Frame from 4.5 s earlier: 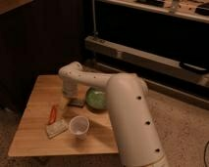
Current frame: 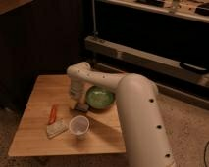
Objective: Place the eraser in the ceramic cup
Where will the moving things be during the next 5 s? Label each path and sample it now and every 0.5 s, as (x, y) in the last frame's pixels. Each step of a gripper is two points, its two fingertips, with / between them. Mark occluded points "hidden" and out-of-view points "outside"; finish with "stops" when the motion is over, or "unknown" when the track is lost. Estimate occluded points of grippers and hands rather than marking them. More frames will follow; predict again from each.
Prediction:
dark rectangular eraser: (81, 108) (80, 108) (73, 106) (71, 103) (70, 101) (70, 101) (70, 100) (71, 101) (71, 102) stops
robot's right gripper: (75, 105)/(74, 107) (74, 106)/(73, 107) (68, 104)/(67, 105) (65, 102)/(64, 103) (64, 98)/(63, 99) (65, 97)/(63, 99) (66, 98)/(64, 99) (67, 98)/(66, 100) (68, 99)/(67, 101) (66, 100)/(64, 101) (65, 100)/(64, 101)

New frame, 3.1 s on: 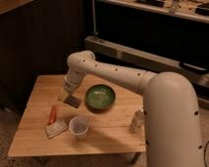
dark rectangular eraser: (70, 100) (71, 101) (71, 102) (70, 103) (70, 104) (71, 105) (72, 108) (74, 110) (73, 110) stops
robot's right gripper: (66, 98)/(65, 99) (67, 99)/(66, 100) (68, 99)/(67, 101) (65, 100)/(64, 101) (66, 100)/(64, 101) (66, 101)/(65, 103) (69, 103)/(67, 105) (70, 104)/(68, 107) (70, 106)/(69, 107) stops

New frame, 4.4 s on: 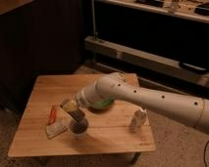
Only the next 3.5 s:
robot's right gripper: (70, 107)/(69, 108) (70, 107)/(69, 108) (72, 106)/(67, 110) (72, 106)/(67, 111) (72, 106)/(67, 112) (73, 106)/(66, 114) stops

